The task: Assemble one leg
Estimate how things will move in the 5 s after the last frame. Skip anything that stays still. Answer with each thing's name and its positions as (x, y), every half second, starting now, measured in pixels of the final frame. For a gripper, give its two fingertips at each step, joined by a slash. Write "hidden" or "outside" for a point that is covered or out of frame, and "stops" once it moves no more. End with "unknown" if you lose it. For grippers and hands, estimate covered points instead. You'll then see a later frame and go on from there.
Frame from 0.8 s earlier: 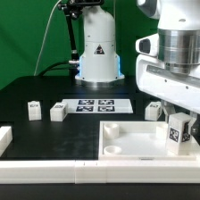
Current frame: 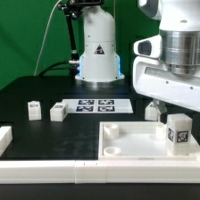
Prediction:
white table leg with tags: (179, 134) (179, 134) (180, 134) (180, 134) (179, 134) (179, 135) (178, 136) (178, 136) (178, 136) (173, 135) (165, 135)
white square tabletop: (148, 142) (148, 142) (148, 142) (148, 142) (148, 141) (147, 142) (147, 142) (147, 142) (147, 142) (141, 141) (134, 141)
gripper: (167, 123)/outside (163, 128)/outside (168, 130)/(194, 129) (172, 128)/(189, 130) (174, 127)/(188, 132) (174, 126)/(187, 132) (163, 125)/outside (160, 128)/(198, 129) (163, 129)/(194, 129) (169, 128)/(187, 130) (156, 125)/(171, 130)

